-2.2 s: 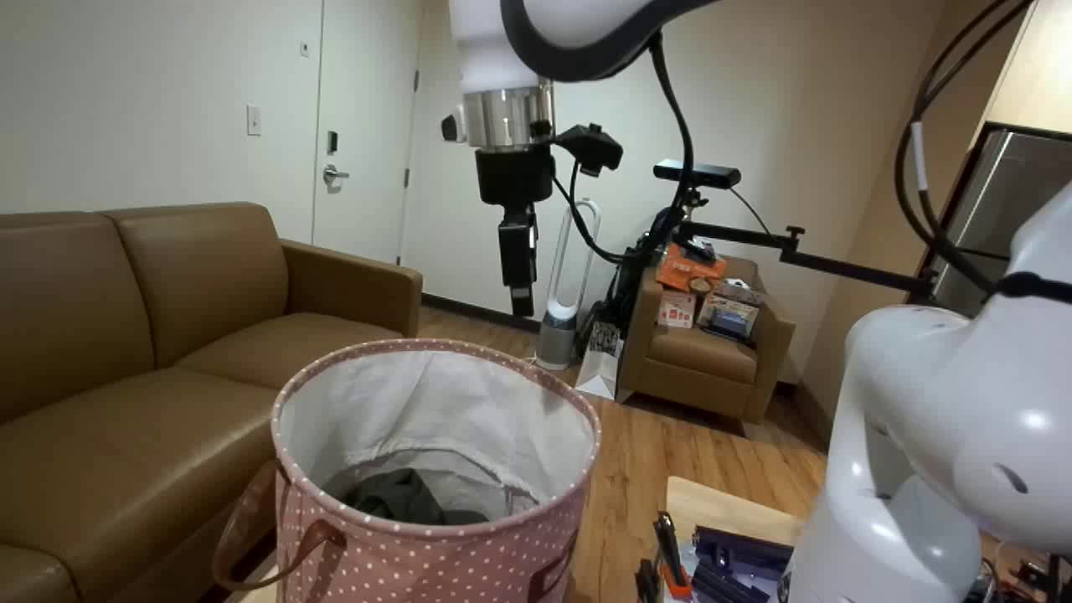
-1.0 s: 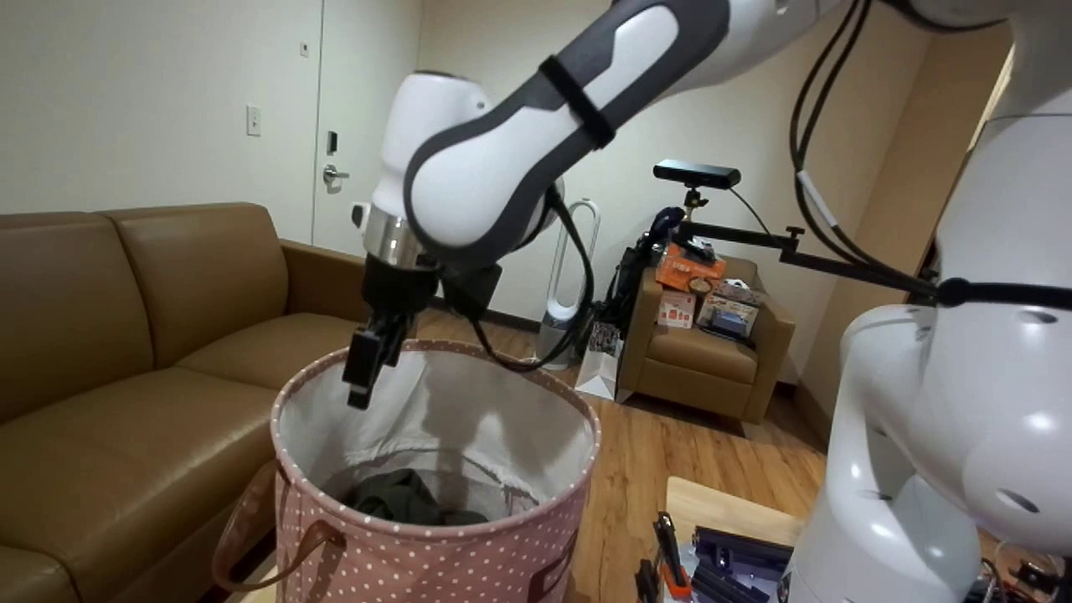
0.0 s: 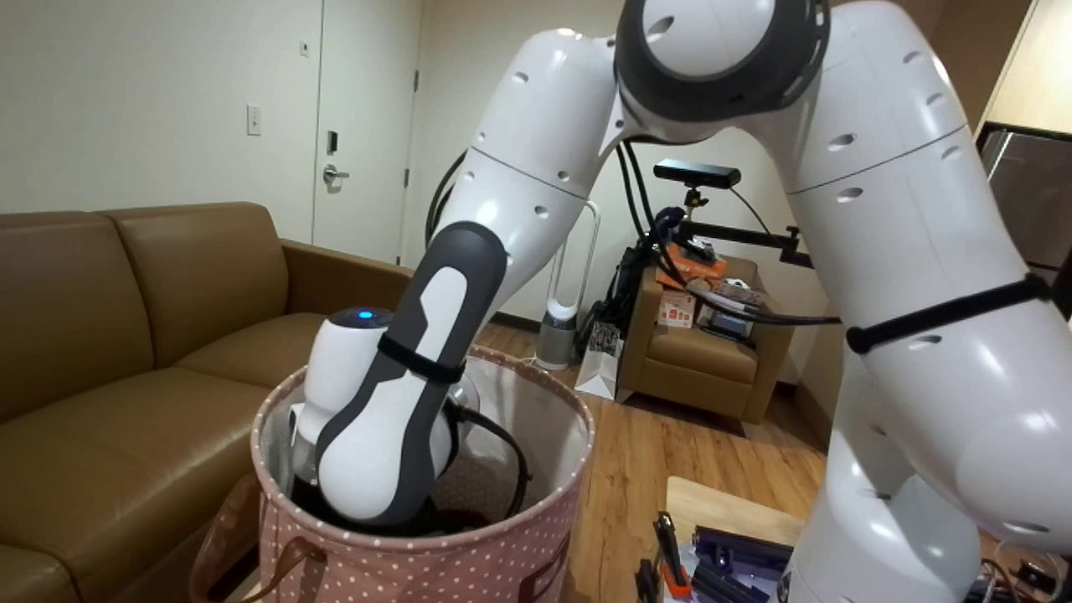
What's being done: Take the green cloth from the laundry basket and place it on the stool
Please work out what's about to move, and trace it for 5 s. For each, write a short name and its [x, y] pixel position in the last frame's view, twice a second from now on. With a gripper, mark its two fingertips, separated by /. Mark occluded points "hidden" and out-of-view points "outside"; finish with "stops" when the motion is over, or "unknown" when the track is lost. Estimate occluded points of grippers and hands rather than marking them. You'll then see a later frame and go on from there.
dark green cloth: hidden hidden hidden hidden hidden hidden hidden hidden hidden [410, 535] [407, 513]
gripper: [329, 549]/outside [369, 573]/outside [401, 581]/outside [404, 601]/outside [407, 585]/outside outside outside outside [411, 582]/[405, 588] [410, 525]/[404, 530] [423, 468]/[416, 472]

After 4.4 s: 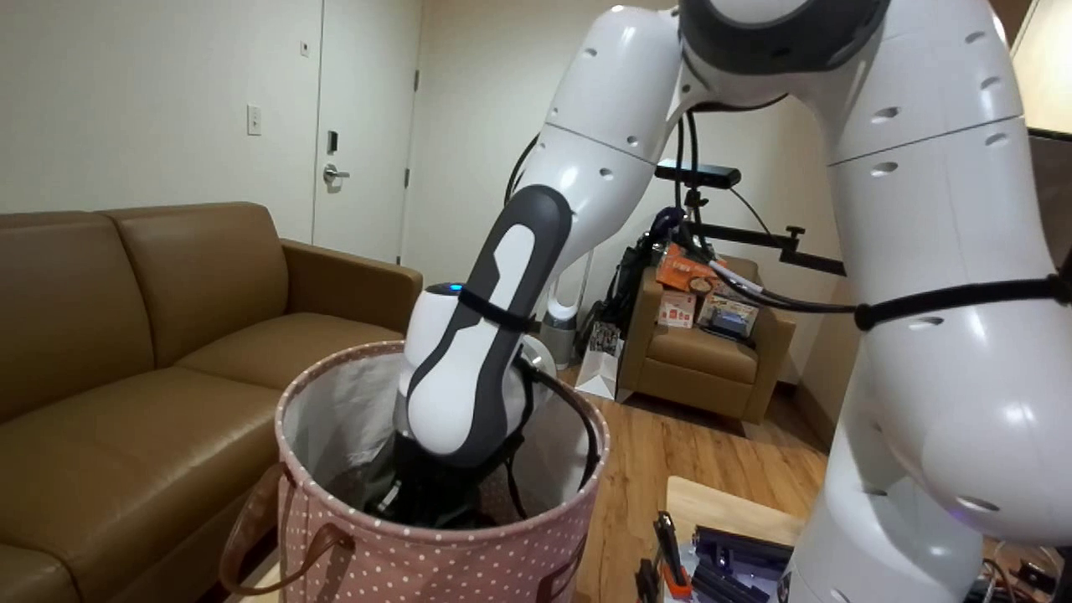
dark green cloth: [410, 539] [408, 518] [407, 494] [423, 451] [442, 402] [476, 357] [498, 336] [506, 313] [482, 293] [476, 277] [499, 265]
pink polka-dot laundry basket: [435, 511] [436, 511] [437, 511] [437, 510] [439, 508] [447, 501] [461, 487] [466, 481] [459, 487] stops
gripper: [408, 536]/[402, 542] [421, 481]/[414, 485] [433, 417]/[426, 420] [440, 335]/[433, 336] [490, 254]/[484, 254] [553, 189]/[548, 187] [579, 197]/[574, 195] [563, 191]/[557, 189] [521, 137]/[516, 136] [534, 66]/[529, 63] [599, 62]/[594, 58]

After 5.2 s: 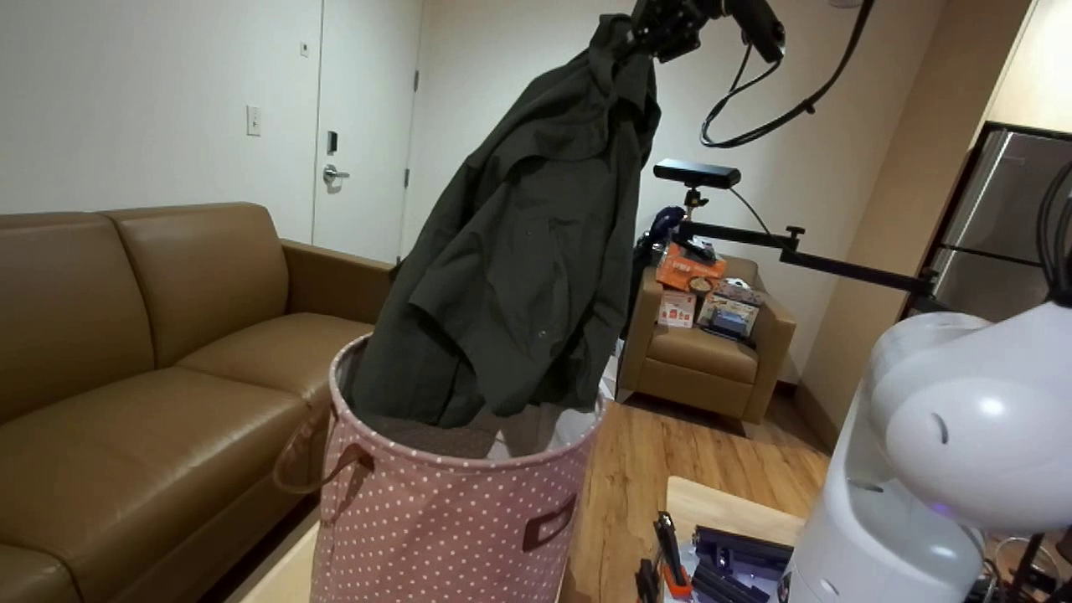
dark green cloth: [516, 260] [547, 259] [518, 319] [491, 365] [477, 385] [466, 395] stops
gripper: [623, 63]/[618, 59] [681, 83]/[676, 78] [613, 164]/[608, 161] [524, 256]/[518, 257] [498, 349]/[494, 352] [498, 401]/[493, 405] [472, 396]/[455, 409] [474, 352]/[451, 365] [503, 292]/[489, 306] [517, 316]/[521, 333] [514, 345]/[533, 366]

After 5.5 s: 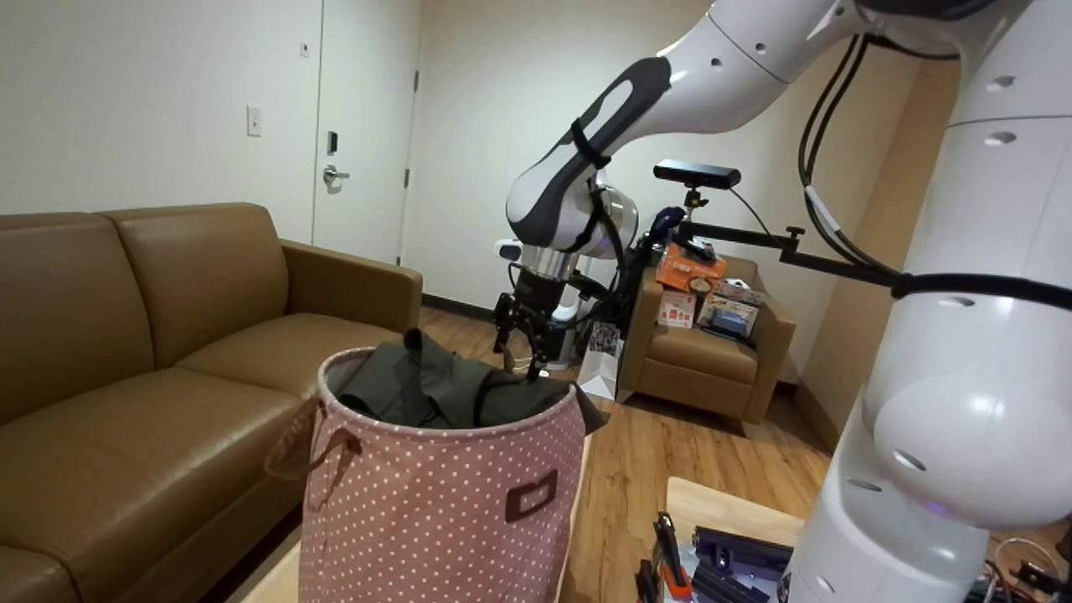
dark green cloth: [466, 399] [466, 398] [466, 397] [479, 384] [501, 365] [514, 349] [518, 336] [511, 353] [500, 396] [491, 430] [491, 435]
gripper: [500, 354]/[531, 378] [501, 372]/[523, 386] [512, 376]/[516, 378] [520, 338]/[522, 339] [555, 263]/[556, 264] [576, 210]/[577, 212] [583, 177]/[583, 178] [555, 215]/[554, 215] [507, 302]/[506, 303] [487, 347]/[487, 351] [507, 323]/[508, 337]

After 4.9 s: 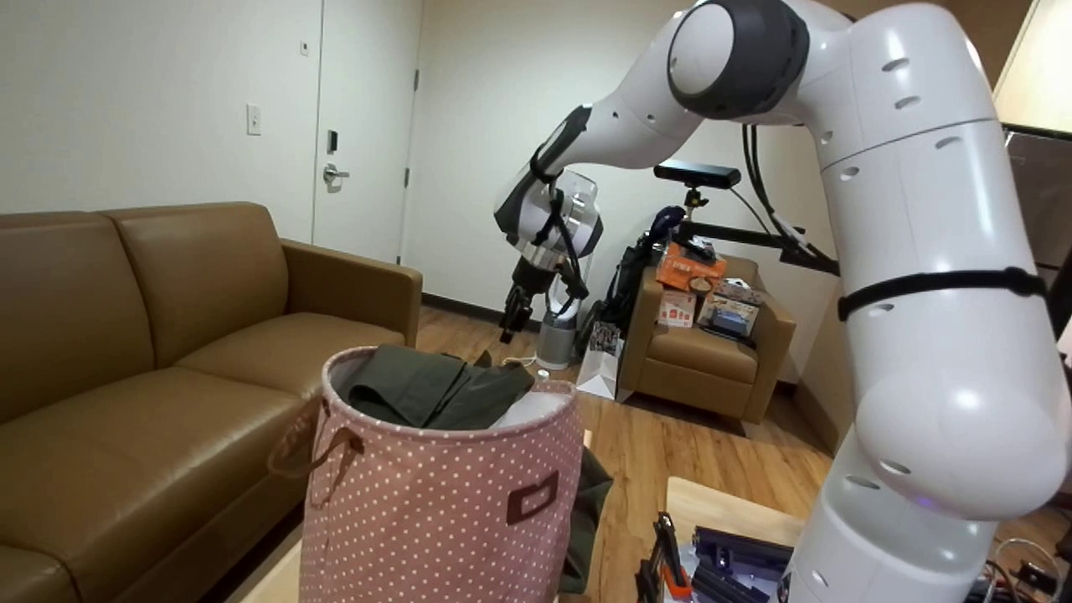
gripper: [503, 329]/[504, 342] [525, 293]/[532, 315] [528, 303]/[553, 329] [519, 344]/[560, 367] [515, 367]/[564, 385] [506, 352]/[553, 373] [491, 352]/[529, 383] [472, 355]/[500, 390] [474, 384]/[492, 410] [477, 393]/[483, 401] [498, 344]/[499, 345]

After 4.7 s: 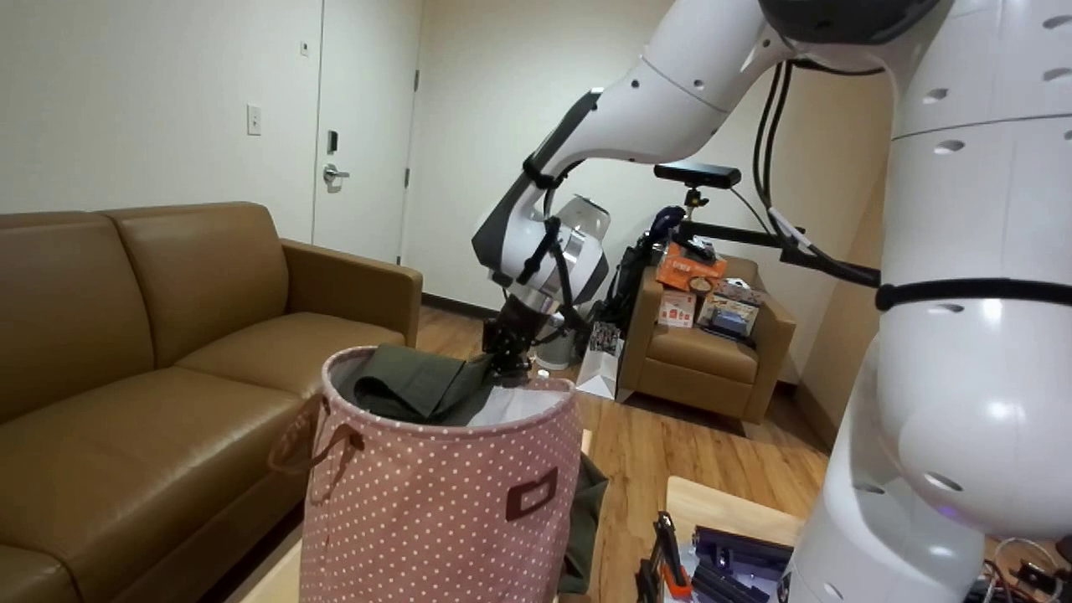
dark green cloth: [491, 435] [503, 409] [514, 392] [507, 405] [500, 450] [499, 475] stops
gripper: [484, 381]/[484, 382] [515, 304]/[516, 304] [538, 249]/[538, 249] [518, 265]/[517, 266] [482, 341]/[481, 341] [482, 404]/[482, 407] [487, 373]/[489, 390] [495, 303]/[507, 330] [502, 296]/[517, 324] [471, 310]/[500, 338] [469, 349]/[510, 373]

